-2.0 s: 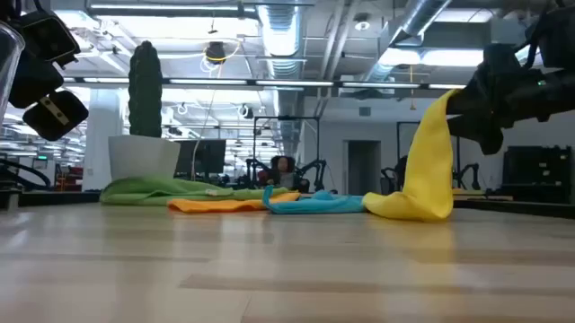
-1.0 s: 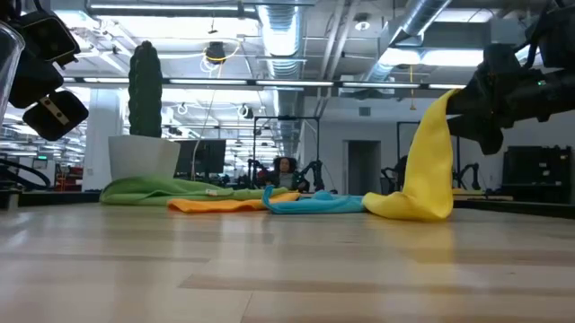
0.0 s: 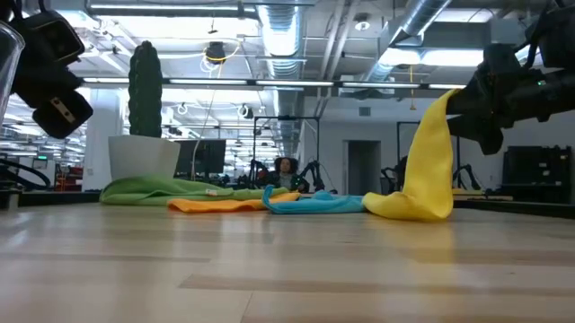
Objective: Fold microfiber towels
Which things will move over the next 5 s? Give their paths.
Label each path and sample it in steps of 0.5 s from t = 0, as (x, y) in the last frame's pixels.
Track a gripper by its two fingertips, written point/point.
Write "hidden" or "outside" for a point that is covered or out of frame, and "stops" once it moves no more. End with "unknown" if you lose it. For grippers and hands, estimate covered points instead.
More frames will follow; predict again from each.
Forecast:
yellow microfiber towel: (422, 176) (422, 176) (422, 176) (422, 175) (423, 175) (436, 188) (435, 191) (435, 191) (435, 191) (435, 192) (442, 196)
robot's left gripper: (80, 85)/(80, 85) (105, 88)/(105, 88) (133, 96)/(133, 95) (144, 57)/(144, 40) (174, 44)/(177, 17) (191, 25)/outside (199, 76)/(212, 64) (231, 156)/(239, 158) (226, 180)/(234, 186) (223, 191)/(230, 197) (222, 198)/(225, 201)
robot's right gripper: (428, 114)/(430, 131) (428, 114)/(430, 131) (428, 114)/(430, 131) (428, 112)/(430, 132) (428, 101)/(432, 117) (457, 145)/(460, 147) (463, 147)/(469, 148) (456, 137)/(465, 141) stops

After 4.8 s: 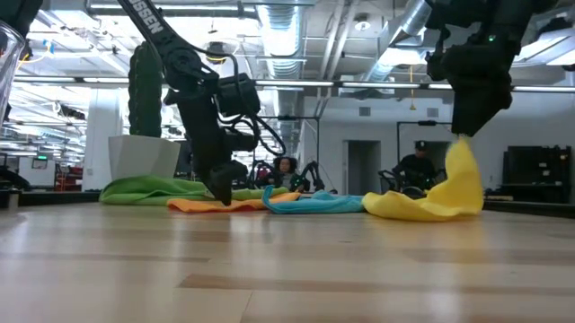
yellow microfiber towel: (437, 194) (450, 199) (460, 203) stops
robot's left gripper: (221, 198)/(227, 203) (223, 198)/(223, 198) (247, 172)/(247, 172) (241, 174)/(249, 179) (234, 192)/(243, 201) (237, 196)/(242, 199) (232, 185)/(243, 193) (227, 187)/(237, 197) (224, 193)/(233, 203) (229, 195)/(232, 199) (231, 199)/(231, 199)
robot's right gripper: (454, 134)/(463, 141) (454, 134)/(463, 141) (442, 129)/(451, 138) stops

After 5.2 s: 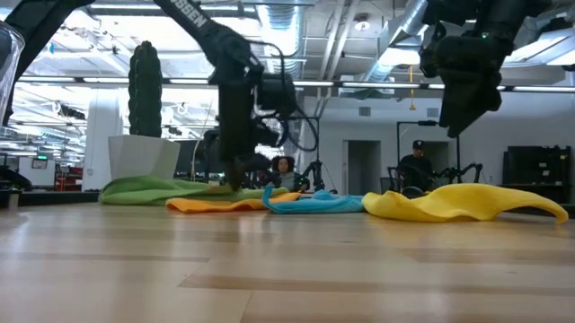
green microfiber towel: (181, 191) (212, 180) (229, 167) (246, 154) (248, 131) (243, 119) (230, 114) (226, 112) (244, 109) (274, 105) (218, 117)
robot's left gripper: (236, 186)/(236, 186) (262, 141)/(262, 141) (267, 109)/(267, 109) (283, 64)/(283, 64) outside outside outside outside outside outside outside
robot's right gripper: (441, 127)/(450, 138) (436, 125)/(445, 136) (410, 104)/(413, 120) (385, 83)/(387, 100) (372, 51)/(368, 70) (341, 55)/(331, 74) (306, 79)/(294, 97) (287, 129)/(276, 140) (297, 103)/(296, 105) (358, 81)/(357, 82) (398, 116)/(390, 121)

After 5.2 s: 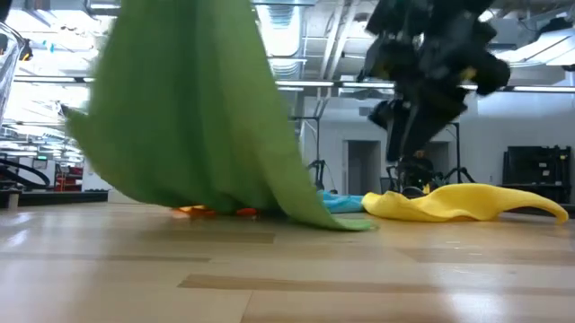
green microfiber towel: (196, 121) (222, 119) (230, 119) (238, 118) (285, 104) (328, 85) (331, 74) (338, 98) (330, 101) (331, 123) (335, 150)
robot's left gripper: outside outside outside outside outside outside outside outside (132, 7)/(132, 7) (14, 4)/(13, 4) (72, 53)/(72, 53)
robot's right gripper: (405, 159)/(389, 165) (392, 156)/(364, 159) (384, 223)/(347, 214) (373, 237)/(367, 234) (457, 52)/(456, 53) outside (457, 2)/(457, 3) (467, 9)/(467, 10) outside outside outside

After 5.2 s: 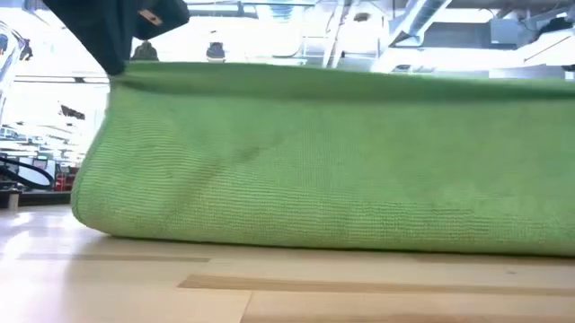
green microfiber towel: (337, 161) (337, 188) (340, 202) (343, 210) (342, 222) (341, 226) (341, 227) (341, 228) (343, 228) (346, 228) (349, 227)
robot's left gripper: (109, 76)/(109, 76) (132, 132)/(132, 132) (161, 140)/(161, 140) (176, 146)/(176, 146) (184, 168)/(181, 170) (201, 146)/(198, 145) (238, 108)/(239, 107) (195, 171)/(195, 171) (184, 191)/(184, 191) (224, 132)/(224, 131) (181, 231)/(181, 231)
robot's right gripper: outside outside outside outside outside (555, 176)/(551, 176) (525, 158)/(524, 163) (553, 222)/(553, 222) (557, 216)/(557, 216) outside outside

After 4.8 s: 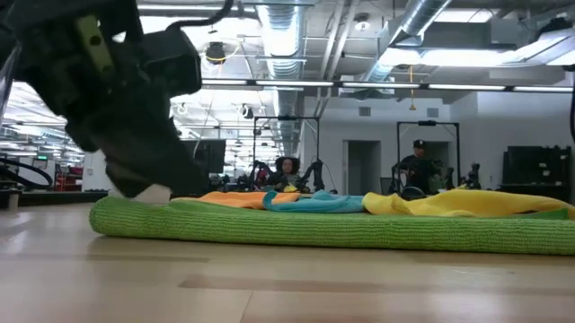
green microfiber towel: (346, 228) (353, 226) stops
robot's left gripper: (205, 190)/(205, 190) (170, 241)/(170, 241) (206, 229)/(206, 229) (217, 192)/(217, 192) (217, 195)/(217, 195) (269, 114)/(269, 114) (275, 185)/(275, 185) (264, 223)/(264, 223) (255, 232)/(255, 232) (254, 234)/(254, 234) (250, 237)/(250, 237)
robot's right gripper: outside outside outside (484, 137)/(484, 139) (438, 217)/(438, 218) (456, 250)/(455, 250) (439, 180)/(439, 182) outside outside outside outside

